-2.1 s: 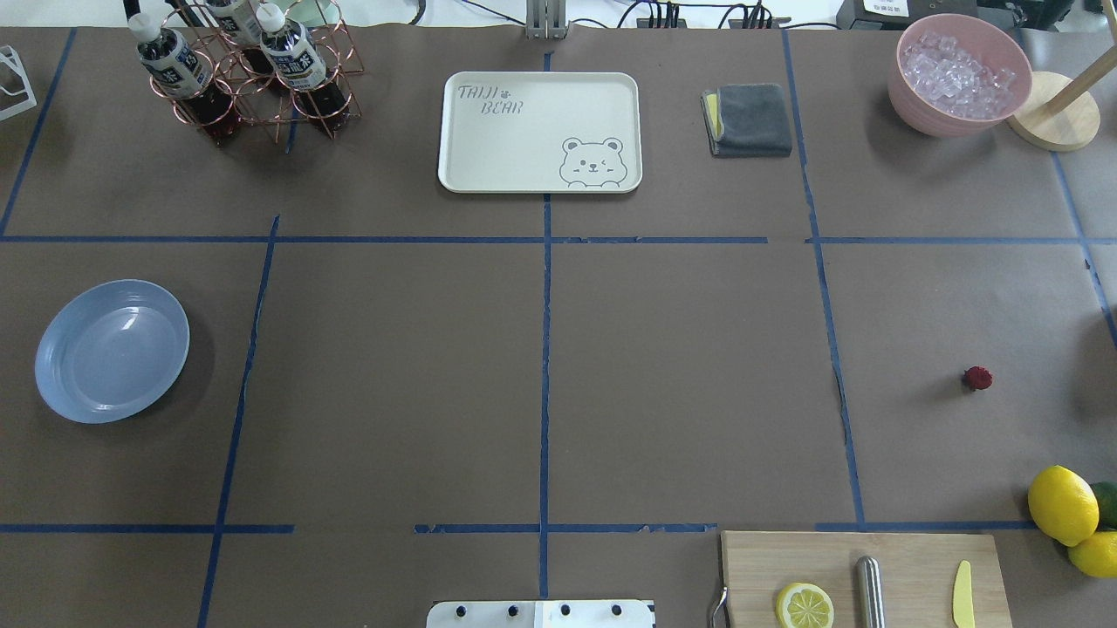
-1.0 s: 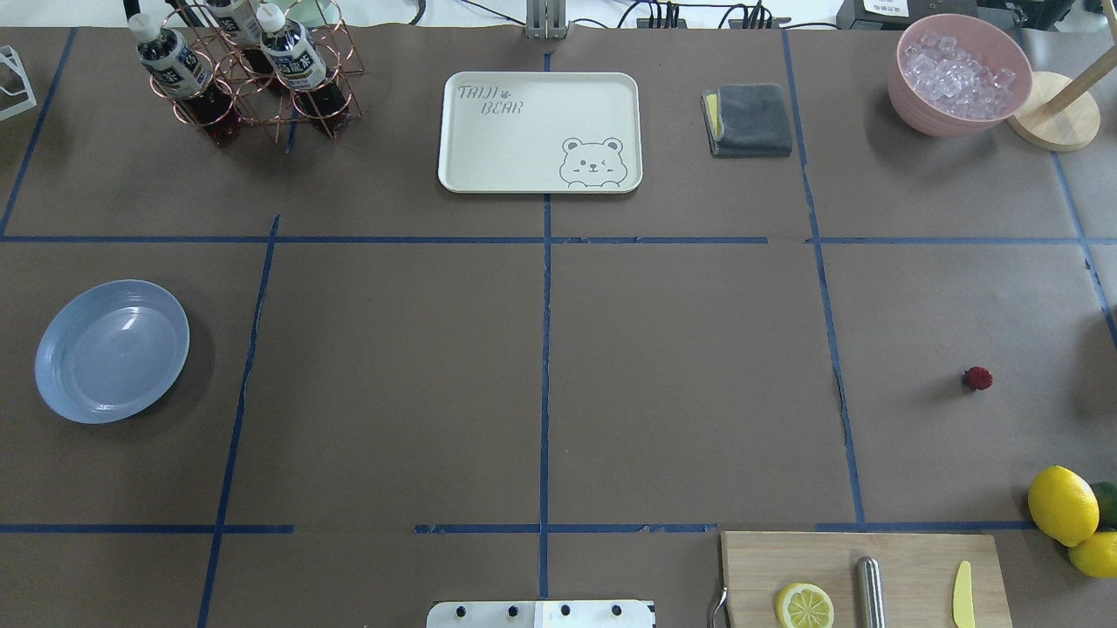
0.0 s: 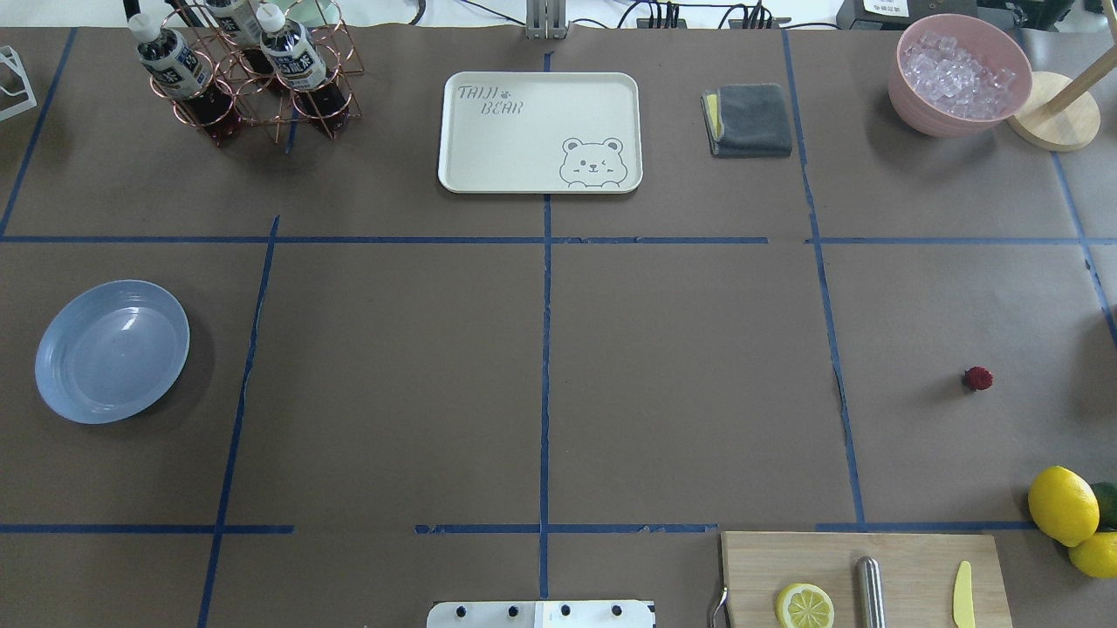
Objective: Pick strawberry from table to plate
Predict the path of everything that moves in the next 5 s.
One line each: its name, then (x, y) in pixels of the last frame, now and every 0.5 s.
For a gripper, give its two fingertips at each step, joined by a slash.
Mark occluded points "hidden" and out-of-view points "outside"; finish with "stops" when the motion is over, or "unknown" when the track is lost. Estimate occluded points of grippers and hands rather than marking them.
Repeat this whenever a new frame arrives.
blue plate: (112, 351) (112, 351) (112, 351) (112, 351) (112, 351) (139, 364) (242, 337) (434, 329) (538, 346) (548, 349) (547, 349)
robot's left gripper: outside outside/(25, 308) (13, 315)/(61, 331) (28, 329)/(69, 344) (49, 339)/(70, 347) (80, 346)/(83, 347) (146, 335)/(149, 334) (360, 348)/(363, 347) (477, 373)/(480, 371) (482, 375)/(485, 373) (482, 370)/(492, 366)

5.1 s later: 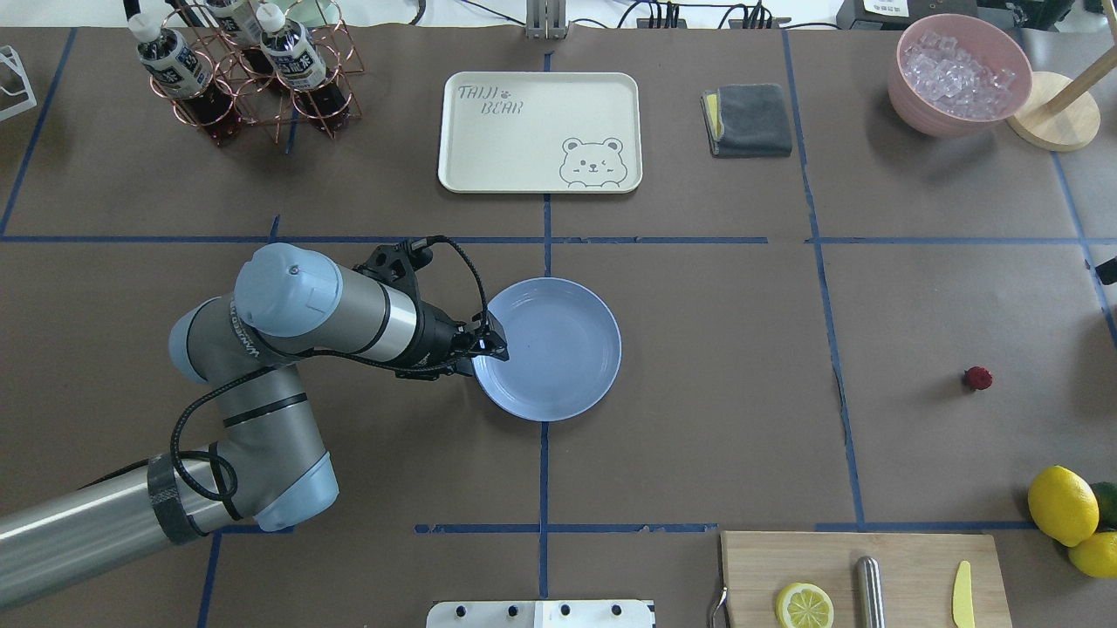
red strawberry: (977, 379) (977, 379) (977, 379) (977, 379) (977, 379) (977, 379) (951, 365) (787, 359) (670, 354) hidden hidden
robot's left gripper: (477, 367)/(503, 356) (467, 358)/(520, 333) (464, 350)/(518, 324) (463, 349)/(517, 323) (462, 349)/(516, 323) (462, 349)/(516, 323) (447, 340)/(502, 314) (368, 316)/(422, 301) (208, 299)/(264, 300) (111, 283)/(168, 294) (107, 281)/(164, 293)
robot's right gripper: (1101, 281)/outside (990, 323)/(1054, 318) (946, 363)/(1009, 359) (947, 371)/(999, 368) (954, 378)/(1003, 376) (964, 381)/(992, 379) (938, 366)/(961, 366) (806, 328)/(827, 335) (616, 356)/(639, 366) (547, 361)/(568, 372) (540, 355)/(561, 365)

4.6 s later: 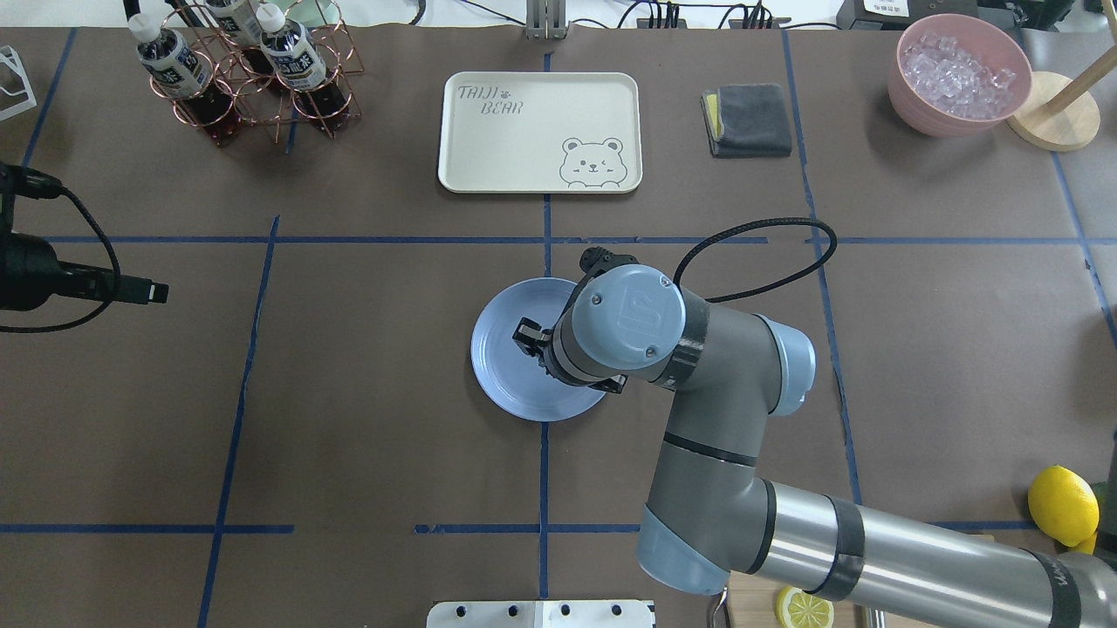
robot's left gripper: (109, 283)/(166, 294) (106, 281)/(164, 293) (106, 281)/(164, 292) (106, 281)/(164, 292) (106, 281)/(164, 291) (106, 281)/(163, 292) (105, 281)/(163, 291) (102, 282)/(160, 293) (40, 279)/(99, 299) outside outside
robot's right gripper: (545, 360)/(566, 371) (541, 355)/(561, 365) (540, 355)/(560, 365) (539, 346)/(560, 356) (541, 342)/(561, 352) (540, 342)/(560, 353) (536, 341)/(565, 356) (520, 330)/(578, 360) (639, 304)/(704, 332) (847, 279)/(917, 293) (1050, 280)/outside

